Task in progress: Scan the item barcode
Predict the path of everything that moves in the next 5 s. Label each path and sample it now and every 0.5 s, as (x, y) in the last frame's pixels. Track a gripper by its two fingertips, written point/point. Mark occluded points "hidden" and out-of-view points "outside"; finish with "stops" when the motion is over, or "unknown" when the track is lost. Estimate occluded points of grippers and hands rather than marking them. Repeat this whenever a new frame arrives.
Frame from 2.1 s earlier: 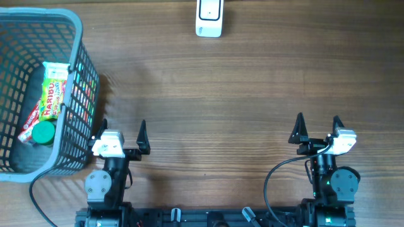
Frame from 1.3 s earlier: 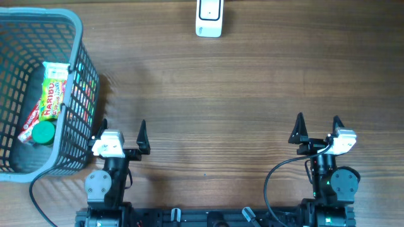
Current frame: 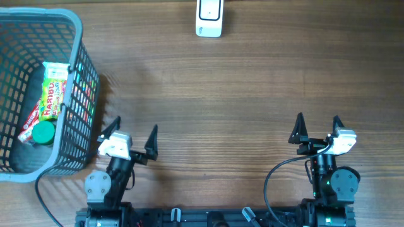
small jar with green lid: (44, 133) (44, 133) (44, 133) hidden hidden hidden hidden (231, 92) (224, 102) hidden hidden
robot's left gripper: (121, 118)/(154, 125) (129, 102)/(160, 111) (37, 64)/(67, 33) (28, 153)/(29, 118) (44, 156)/(46, 125) (60, 149)/(63, 133) (70, 24)/(80, 2) (223, 94)/(240, 92) (216, 105)/(235, 102) (224, 122)/(252, 122) (143, 48)/(180, 28)

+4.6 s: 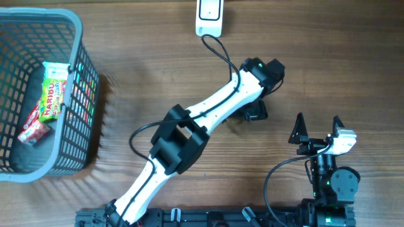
small pink and red packet: (34, 132) hidden hidden hidden hidden hidden (47, 39) hidden (167, 100) hidden (167, 100)
robot's left gripper: (224, 120)/(253, 120) (106, 46)/(140, 19) (43, 136)/(37, 102) (49, 142)/(38, 115) (46, 132)/(46, 131) (1, 102)/(1, 102) (170, 62)/(170, 62) (189, 111)/(210, 102) (189, 73)/(189, 73) (165, 70)/(200, 60) (7, 115)/(8, 75)

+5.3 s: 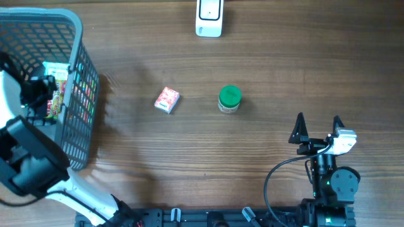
green Haribo candy bag: (62, 99) (62, 103) (49, 39) (133, 73) (199, 102) (199, 106) (198, 110) (199, 112) (199, 112) (200, 113) (202, 114)
robot's left gripper: (55, 122)/(59, 93) (75, 114)/(75, 113) (58, 38)/(58, 38) (194, 98)/(195, 97) (195, 82)/(195, 82) (191, 117)/(191, 117) (193, 115)/(197, 113) (200, 104)/(200, 104) (193, 124)/(193, 124) (187, 120)/(187, 120) (193, 111)/(193, 110)

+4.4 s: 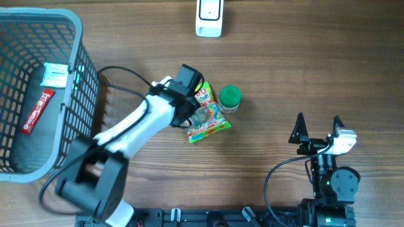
light teal packet: (58, 75) hidden hidden (58, 75) (59, 75) (83, 72) (190, 55) (279, 96) (276, 110) stops
red stick sachet: (37, 111) hidden hidden (37, 111) (37, 111) (37, 113) (35, 121) (35, 124) (35, 124) hidden hidden
robot's left gripper: (186, 111)/(186, 111) (188, 102)/(189, 101) (174, 76)/(202, 64) (31, 104)/(32, 69) (62, 94)/(64, 66) (56, 90)/(56, 90) (103, 48)/(103, 48) (279, 97)/(279, 97) (261, 65)/(288, 67) (31, 101)/(45, 59) (41, 134)/(21, 109)

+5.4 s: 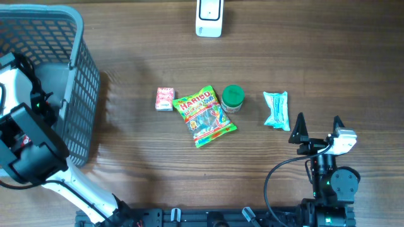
small jar with green lid: (232, 98) (232, 98) (232, 98) (232, 98) hidden hidden (223, 95) stops
red stick sachet: (35, 124) (27, 93) (48, 69) (189, 70) (249, 84) (254, 106) stops
robot's left gripper: (46, 132)/(33, 115) (42, 131)/(42, 131) (18, 65)/(18, 65) (208, 69)/(208, 69) (264, 92)/(264, 92) (249, 75)/(280, 83) outside (9, 59)/(77, 61) outside outside outside/(64, 190)
robot's right gripper: (300, 113)/(334, 116) (300, 113)/(334, 116) (300, 113)/(334, 116) (300, 113)/(334, 116) (300, 113)/(334, 116) (300, 113)/(334, 116) (300, 113)/(334, 116) (294, 113)/(321, 112) (278, 129)/(288, 120) (293, 112)/(322, 120) (253, 95)/(284, 99)

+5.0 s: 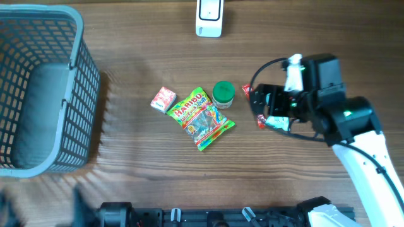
small jar with green lid: (223, 95) (223, 95) (223, 95) (223, 95) (225, 95) (229, 96) (231, 95) (231, 95) (230, 98) hidden hidden
robot's left gripper: outside/(64, 190) (102, 123)/(139, 124) (111, 130)/(142, 127) stops
robot's right gripper: (253, 95)/(284, 99) (245, 95)/(276, 96) (235, 94)/(269, 98) (212, 76)/(233, 98) (216, 92)/(229, 105) (221, 87)/(248, 80) (219, 82)/(241, 102) (219, 91)/(238, 110) (221, 95)/(235, 108) (213, 88)/(235, 96) (232, 26)/(258, 32)

